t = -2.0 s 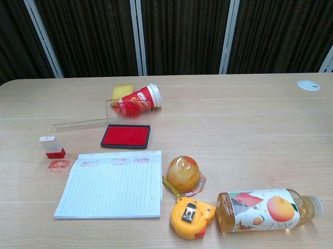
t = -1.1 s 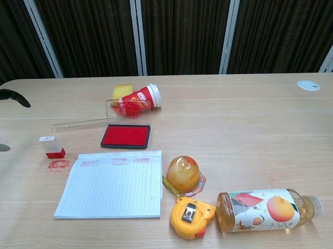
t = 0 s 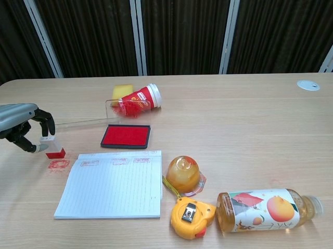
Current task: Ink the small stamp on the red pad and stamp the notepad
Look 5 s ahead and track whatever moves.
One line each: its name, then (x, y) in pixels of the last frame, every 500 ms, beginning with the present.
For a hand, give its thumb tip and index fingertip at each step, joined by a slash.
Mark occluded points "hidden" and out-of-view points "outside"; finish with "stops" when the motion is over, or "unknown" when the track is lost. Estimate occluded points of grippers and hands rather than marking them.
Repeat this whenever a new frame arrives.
small white and red stamp: (53, 147) (53, 147) (52, 147) (78, 121) (107, 118) (112, 125) (115, 129) (116, 130) (115, 131) (116, 130) (127, 140)
robot hand: (47, 147)/(53, 134) (49, 145)/(52, 135) (50, 143)/(51, 136) (75, 115)/(75, 109) (106, 112)/(107, 105) (113, 119)/(113, 112) (117, 124)/(117, 116) (117, 126)/(117, 118) (116, 127)/(116, 120) (117, 126)/(116, 119) (126, 136)/(128, 126)

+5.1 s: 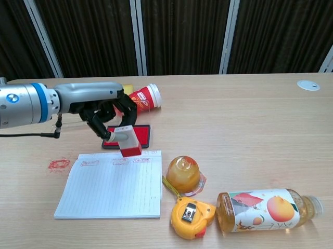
small white and red stamp: (128, 141) (123, 158) (134, 158) (141, 160) (141, 160) (140, 165) (139, 167) (139, 167) (139, 166) (133, 153) (117, 123)
robot hand: (127, 137)/(130, 127) (123, 155)/(127, 145) (135, 156)/(137, 146) (142, 157)/(145, 148) (142, 158)/(145, 149) (141, 164)/(144, 154) (140, 166)/(142, 156) (140, 167)/(143, 156) (140, 167)/(142, 156) (132, 153)/(135, 142) (116, 122)/(118, 111)

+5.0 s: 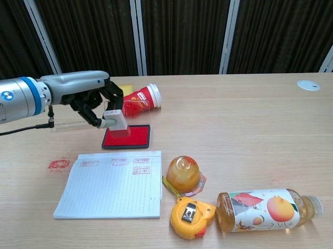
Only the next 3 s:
small white and red stamp: (117, 123) (68, 132) (61, 144) (61, 150) (59, 153) (55, 155) (53, 156)
robot hand: (116, 122)/(118, 111) (66, 130)/(68, 121) (60, 142)/(61, 132) (58, 149)/(60, 139) (57, 152)/(60, 142) (53, 157)/(60, 144) (45, 151)/(58, 129)

